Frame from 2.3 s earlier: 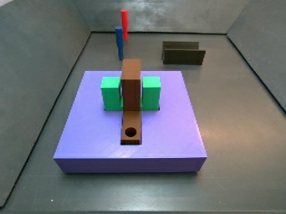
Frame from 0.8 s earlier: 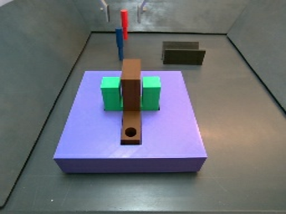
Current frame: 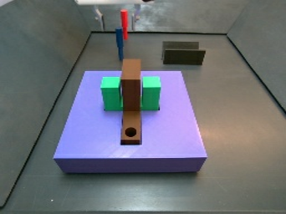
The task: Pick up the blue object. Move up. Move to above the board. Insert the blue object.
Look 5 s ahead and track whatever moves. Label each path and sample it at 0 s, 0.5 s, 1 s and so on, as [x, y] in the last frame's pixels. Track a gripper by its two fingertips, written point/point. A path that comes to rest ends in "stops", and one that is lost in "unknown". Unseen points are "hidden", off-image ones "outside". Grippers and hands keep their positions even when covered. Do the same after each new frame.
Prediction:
blue peg: [120, 43] [120, 43] [118, 42] [118, 43] [116, 29] [114, 15] [112, 1] hidden hidden [135, 0] [133, 14]
gripper: [132, 29]/[104, 30] [131, 40]/[104, 41] [124, 40]/[112, 40] [124, 40]/[112, 41] [122, 41]/[110, 42] [123, 31]/[110, 32] outside outside outside outside outside

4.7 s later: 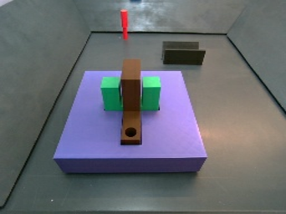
blue peg: [135, 0] [132, 24] [129, 47] [127, 68] [129, 84] [131, 99] [130, 104] [128, 106] [127, 108] [131, 116] [132, 124]
gripper: outside [147, 1]/[113, 2] [144, 38]/[112, 39] [141, 76]/[110, 77] [139, 100]/[111, 101] [144, 100]/[118, 102] [141, 105]/[114, 106] [141, 104]/[114, 106] [139, 106]/[113, 108] [144, 115]/[119, 117] [141, 125]/[117, 127]

